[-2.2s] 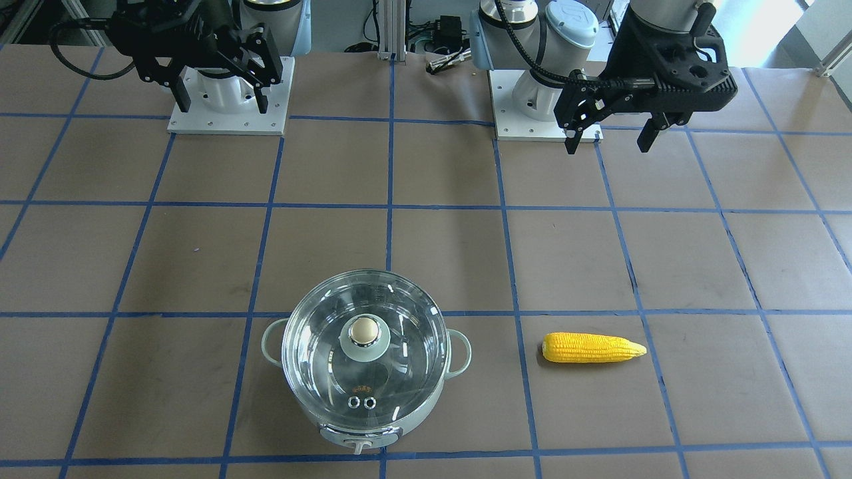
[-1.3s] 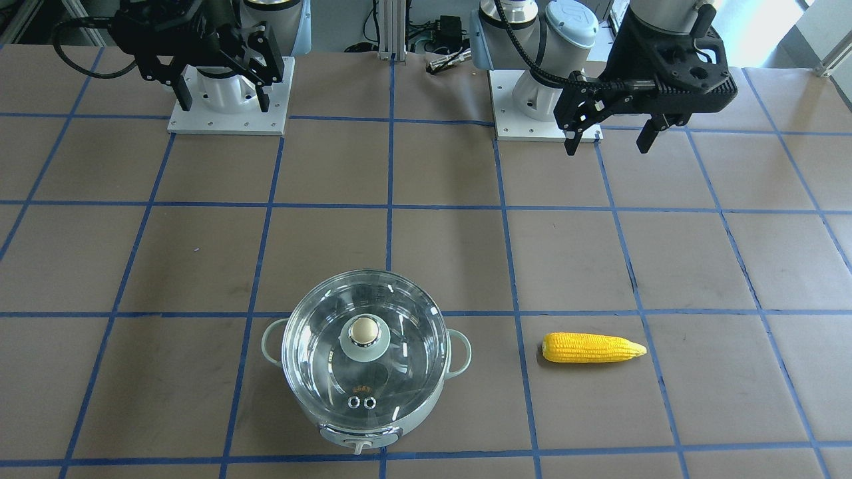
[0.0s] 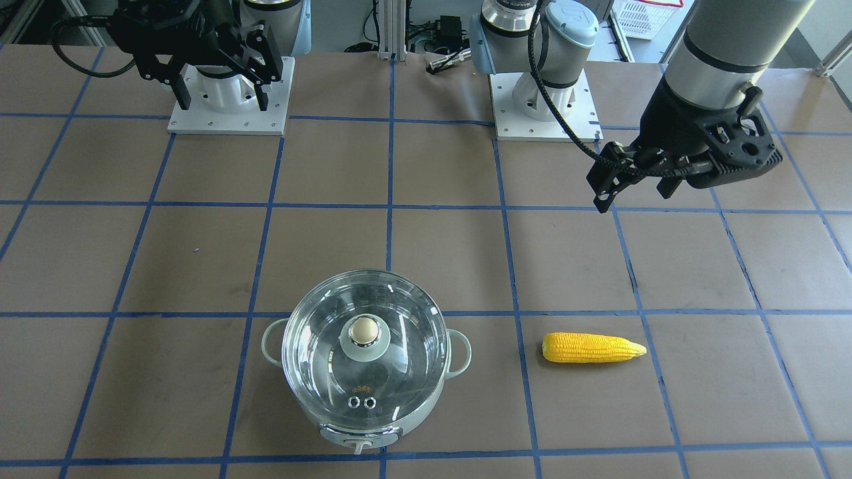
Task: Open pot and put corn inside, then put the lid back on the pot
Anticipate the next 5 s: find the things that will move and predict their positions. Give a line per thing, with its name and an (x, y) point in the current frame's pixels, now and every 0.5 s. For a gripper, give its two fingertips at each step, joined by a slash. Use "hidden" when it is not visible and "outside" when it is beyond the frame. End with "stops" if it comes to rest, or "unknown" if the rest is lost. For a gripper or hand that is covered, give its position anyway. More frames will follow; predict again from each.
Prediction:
glass pot lid: (365, 347) (365, 347) (365, 347) (365, 347) (365, 347) (364, 346) (357, 336) (343, 318) (295, 263) (260, 223) (226, 184)
robot's left gripper: (656, 200)/(600, 216) (658, 216)/(615, 244) (678, 238)/(654, 279) (671, 249)/(673, 301) (650, 270)/(661, 323) (624, 283)/(636, 333) (606, 298)/(620, 347) (602, 314)/(613, 363) (588, 319)/(596, 368) (579, 320)/(586, 369) (574, 321)/(581, 363)
robot's right gripper: (264, 112)/(192, 110) (276, 153)/(203, 153) (353, 299)/(285, 294) (388, 349)/(325, 342) (392, 350)/(336, 345) (386, 347)/(346, 344) (380, 347)/(347, 345) (361, 305)/(324, 304) (266, 214)/(226, 211) (223, 162)/(185, 159) (226, 157)/(188, 154)

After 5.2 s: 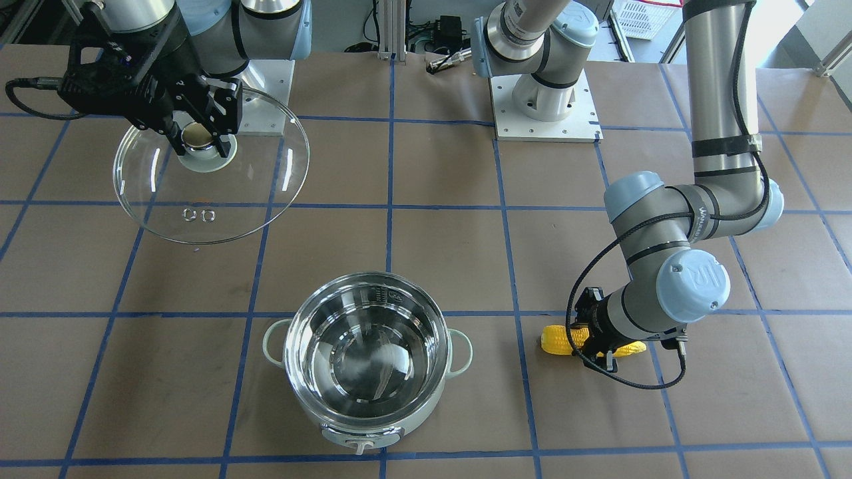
glass pot lid: (210, 165) (210, 165) (210, 165) (209, 164) (209, 164) (209, 164) (208, 164) (208, 164) (208, 163) (207, 166) (202, 181)
yellow corn cob: (592, 342) (590, 321) (552, 312) (484, 313) (431, 328) (388, 352) (380, 356) (377, 358) (370, 359) stops
robot's left gripper: (574, 331)/(577, 354) (569, 314)/(572, 331) (553, 300)/(557, 319) (472, 297)/(474, 318) (398, 315)/(399, 335) (364, 344)/(365, 364) (358, 349)/(359, 369) (353, 349)/(355, 369) (347, 336)/(351, 371) (352, 308)/(357, 358) (394, 253)/(394, 306)

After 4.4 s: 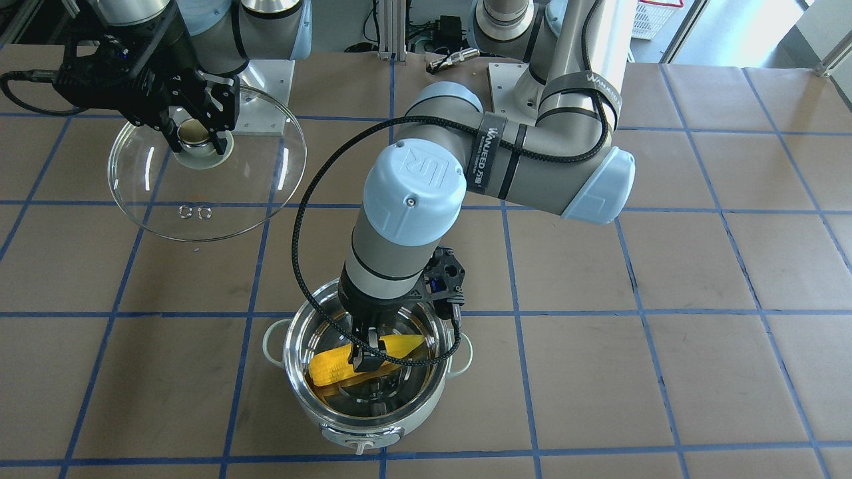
glass pot lid: (208, 162) (203, 177) (233, 221) (339, 327) (349, 333) (359, 339) (362, 341) stops
robot's left gripper: (348, 317)/(354, 366) (373, 260)/(372, 311) (508, 234)/(513, 290) (611, 179)/(600, 232) (639, 168)/(597, 205) (643, 177)/(582, 197) (641, 186)/(573, 192) (641, 182)/(572, 184) (635, 181)/(565, 179) stops
robot's right gripper: (222, 154)/(184, 151) (219, 159)/(180, 156) (251, 230)/(211, 229) (356, 320)/(320, 318) (371, 338)/(335, 336) (374, 337)/(340, 335) (381, 338)/(347, 336) (381, 342)/(348, 340) (382, 348)/(349, 346) stops

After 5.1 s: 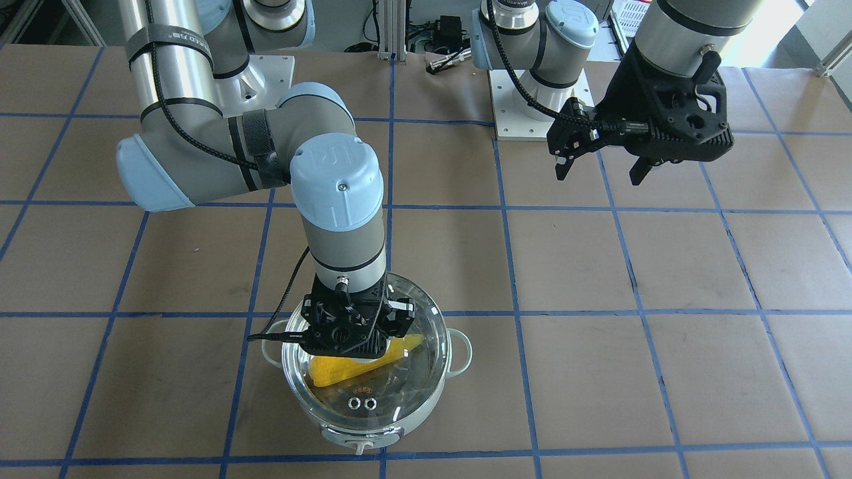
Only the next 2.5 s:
robot's right gripper: (379, 349)/(346, 346) (389, 340)/(331, 338) (327, 266)/(255, 267) (240, 159)/(166, 156) (237, 147)/(163, 144) (236, 145)/(162, 143)

